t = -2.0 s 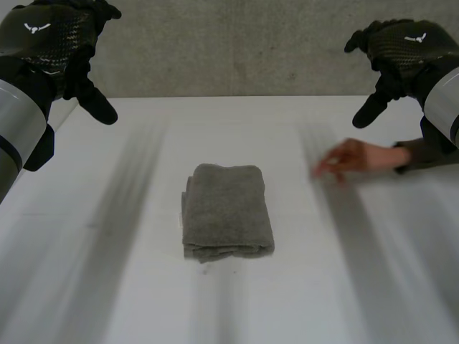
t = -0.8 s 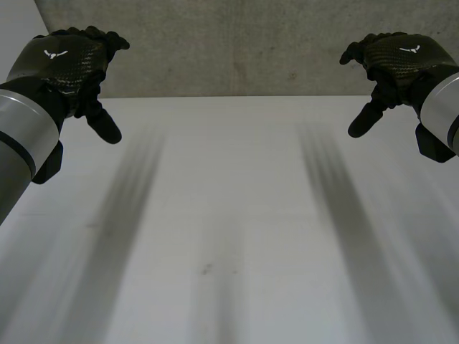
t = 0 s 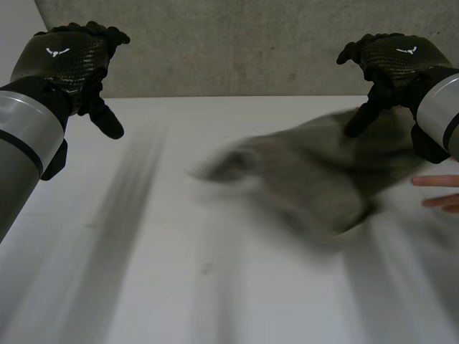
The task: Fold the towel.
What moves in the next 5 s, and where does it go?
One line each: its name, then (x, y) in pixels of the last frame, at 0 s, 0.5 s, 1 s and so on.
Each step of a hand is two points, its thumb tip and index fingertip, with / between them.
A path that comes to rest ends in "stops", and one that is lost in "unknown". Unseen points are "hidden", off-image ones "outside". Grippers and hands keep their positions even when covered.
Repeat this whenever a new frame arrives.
gray towel: (323, 168) (214, 210) (211, 210) (213, 208) (229, 202) (225, 179) (215, 95) (203, 187) (208, 189) (208, 190) (211, 176)
left robot hand: (119, 135)/(128, 41) (120, 138)/(131, 46) (143, 214)/(160, 146) (169, 271)/(190, 222) (192, 248)/(204, 205) (149, 194)/(157, 174) (125, 73)/(126, 51) (149, 239)/(169, 207) (127, 222)/(151, 181) (118, 226)/(147, 193) (113, 190)/(136, 163)
right robot hand: (349, 133)/(339, 62) (349, 136)/(338, 65) (317, 192)/(304, 148) (293, 221)/(278, 200) (295, 171)/(284, 153) (301, 168)/(289, 150) (325, 59)/(316, 43) (309, 226)/(294, 210) (325, 227)/(312, 211) (326, 229)/(312, 213) (343, 191)/(330, 174)

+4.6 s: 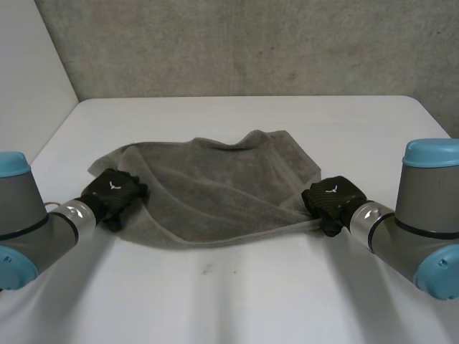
gray towel: (208, 190) (211, 173) (215, 155) (220, 156) (226, 162) (230, 169) (225, 183) stops
left robot hand: (116, 227)/(146, 195) (112, 181)/(133, 155) (107, 135)/(121, 114) (114, 142)/(126, 122) (125, 161)/(135, 141) (131, 182)/(141, 161) (122, 205)/(137, 180) (125, 212)/(143, 181) (126, 213)/(144, 180) (130, 225)/(147, 198) (135, 240)/(151, 221)
right robot hand: (326, 229)/(312, 214) (347, 181)/(334, 165) (369, 134)/(356, 116) (358, 147)/(344, 128) (338, 175)/(324, 156) (328, 201)/(312, 178) (353, 216)/(336, 178) (348, 227)/(334, 196) (341, 210)/(332, 191) (352, 206)/(343, 190) (367, 206)/(357, 191)

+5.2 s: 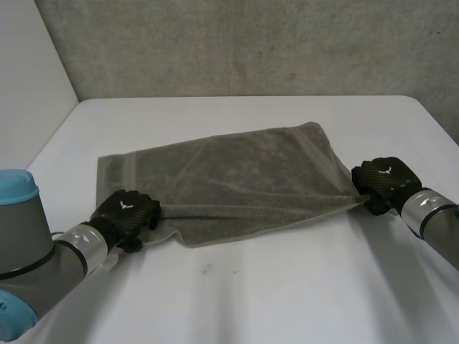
gray towel: (225, 186) (225, 187) (251, 176) (255, 146) (255, 117) (243, 105) (248, 148) (252, 191) (256, 212) (254, 197) (252, 189)
left robot hand: (138, 247)/(153, 226) (135, 255)/(151, 233) (105, 186)/(120, 162) (101, 118)/(113, 93) (99, 75)/(109, 50) (103, 130)/(113, 113) (95, 176)/(107, 159) (87, 223)/(101, 206) (93, 224)/(110, 205) (127, 174)/(143, 147) (129, 162)/(148, 112)
right robot hand: (370, 206)/(360, 191) (372, 206)/(363, 191) (418, 153)/(408, 135) (405, 93)/(395, 73) (386, 61)/(377, 40) (362, 138)/(349, 116) (392, 185)/(373, 163) (422, 232)/(397, 211) (422, 226)/(397, 206) (383, 175)/(366, 147) (379, 171)/(364, 125)

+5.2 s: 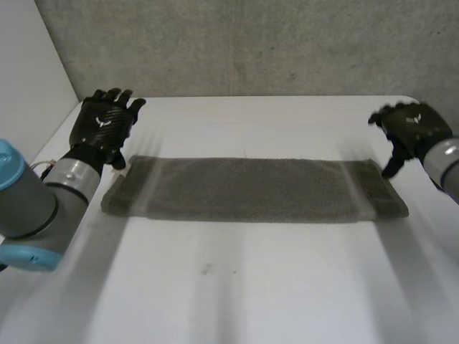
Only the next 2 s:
gray towel: (252, 189) (279, 192) (305, 196) (276, 196) (247, 199)
left robot hand: (120, 166)/(143, 102) (126, 186)/(146, 120) (131, 206)/(148, 138) (127, 195)/(143, 123) (158, 180)/(179, 109)
right robot hand: (386, 176)/(371, 121) (422, 184)/(413, 148) (458, 192)/(456, 175) (245, 171)/(227, 141) (256, 190)/(229, 135)

